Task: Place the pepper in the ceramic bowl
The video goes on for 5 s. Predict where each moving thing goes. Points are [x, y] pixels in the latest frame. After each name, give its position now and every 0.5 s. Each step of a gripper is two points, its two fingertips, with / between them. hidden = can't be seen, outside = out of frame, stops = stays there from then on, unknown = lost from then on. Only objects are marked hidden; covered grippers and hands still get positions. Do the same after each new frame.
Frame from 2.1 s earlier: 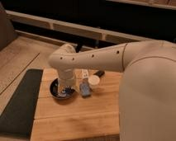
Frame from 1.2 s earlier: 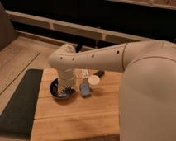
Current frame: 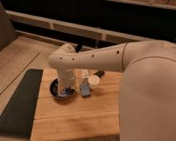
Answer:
robot's right gripper: [61, 93]/[78, 91] [58, 81]/[75, 78] [58, 69]/[76, 65] [67, 63]/[83, 61] [73, 56]/[87, 56] [70, 57]/[84, 56] [67, 60]/[80, 59] [64, 62]/[76, 59] [61, 59]/[73, 54] [61, 59]/[73, 53] [61, 63]/[73, 59]

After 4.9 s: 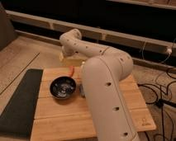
red chili pepper: [71, 71] [71, 71] hidden hidden [71, 71] hidden [70, 72] [70, 71] [69, 69] [68, 66] [61, 66]
robot's right gripper: [61, 62]/[73, 57] [60, 67]/[72, 63] [62, 71]/[73, 66] [62, 72]/[73, 68] [62, 71]/[73, 67] [61, 68]/[72, 64] [64, 73]/[75, 70] [66, 76]/[74, 73] [68, 75]/[71, 73] [67, 68]/[70, 67] [60, 69]/[64, 67]

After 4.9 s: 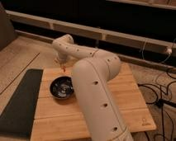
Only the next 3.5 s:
red chili pepper: [61, 66] [59, 69] [65, 77] [65, 81] [62, 84] [62, 86] [63, 87] [65, 86]
robot's right gripper: [61, 68]/[65, 67] [60, 73]/[65, 72] [68, 82]/[72, 80] [67, 82]/[71, 81] [61, 87]/[65, 85] [58, 90]/[69, 85] [55, 91]/[70, 84] [54, 90]/[70, 83]

